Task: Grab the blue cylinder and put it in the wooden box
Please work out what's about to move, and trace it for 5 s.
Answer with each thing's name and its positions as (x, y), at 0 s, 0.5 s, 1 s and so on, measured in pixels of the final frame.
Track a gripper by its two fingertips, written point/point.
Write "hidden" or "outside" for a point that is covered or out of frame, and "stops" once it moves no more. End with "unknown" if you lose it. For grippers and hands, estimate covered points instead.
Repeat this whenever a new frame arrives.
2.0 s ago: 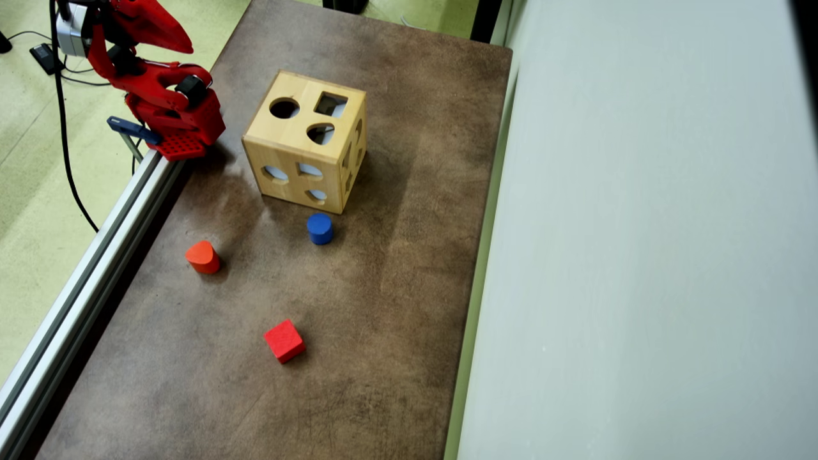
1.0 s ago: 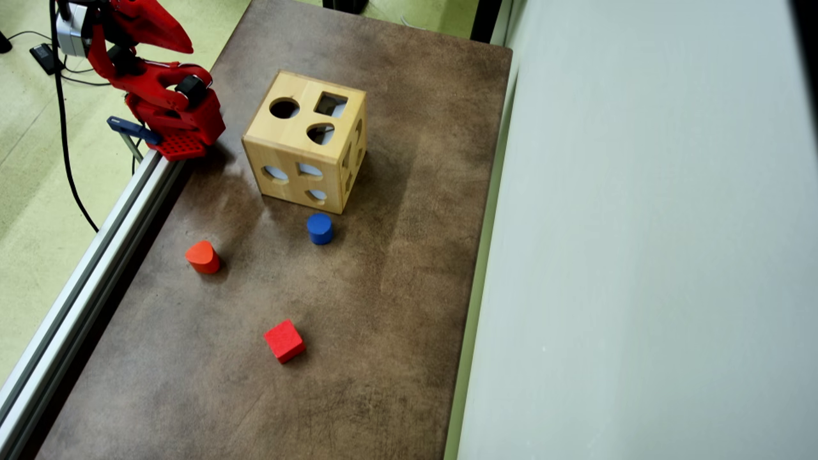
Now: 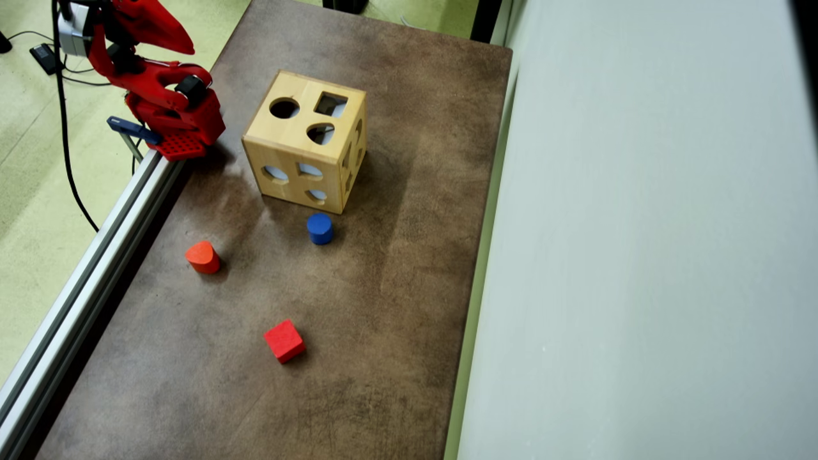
blue cylinder: (320, 229) (320, 229) (320, 229) (320, 229) (320, 229) (320, 229) (320, 229) (322, 229) (322, 231) (318, 235) (302, 254)
gripper: (207, 53)/(206, 54) (266, 89)/(265, 89) (288, 192)/(288, 192) (302, 224)/(301, 224) (306, 219)/(306, 219) (299, 216)/(281, 245) (298, 213)/(281, 246) (304, 223)/(287, 256) (310, 218)/(296, 251) (310, 218)/(302, 239) (311, 217)/(311, 218)

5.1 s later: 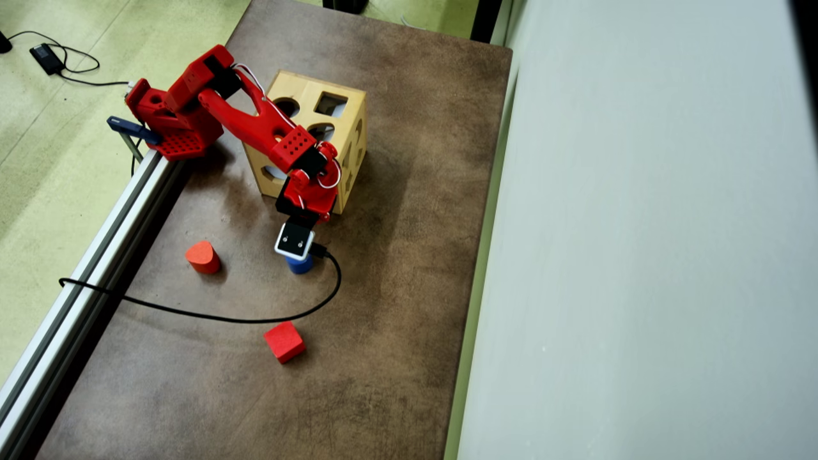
blue cylinder: (299, 258) (299, 258) (299, 258) (299, 258) (299, 258) (299, 258) (299, 258) (297, 258) (297, 258) (291, 209) (285, 147)
gripper: (311, 217)/(310, 219) (298, 206)/(280, 239) (284, 206)/(262, 239) (284, 222)/(258, 254) (282, 238)/(253, 269) (288, 246)/(259, 277) (290, 248)/(265, 275) (290, 249)/(276, 264) (292, 250)/(280, 263) (289, 224)/(275, 237) (280, 144)/(271, 158)

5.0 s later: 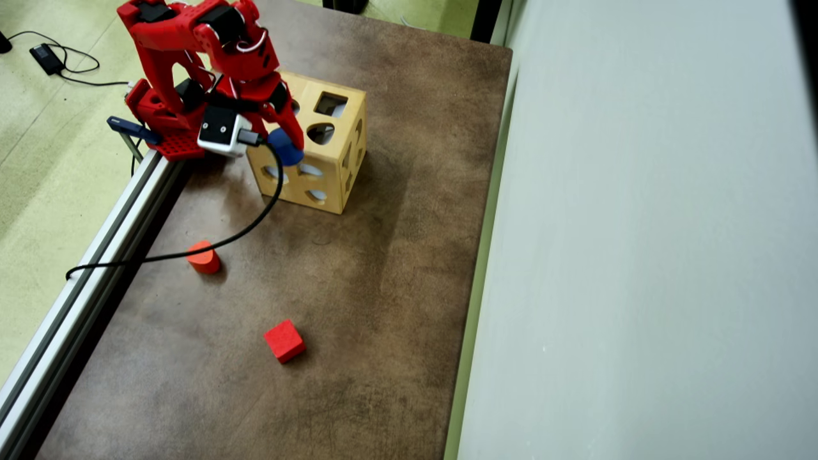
blue cylinder: (285, 147) (291, 108) (281, 104) (279, 102) (284, 104) (284, 105) (285, 109) hidden hidden hidden hidden
gripper: (280, 144)/(271, 158) (281, 101)/(279, 114) (267, 103)/(265, 116) (269, 100)/(268, 113) (275, 102)/(274, 115) (270, 107)/(270, 120) (269, 108)/(268, 121) (268, 106)/(264, 131) (246, 64)/(239, 86) (227, 47)/(215, 68) (227, 48)/(215, 69)

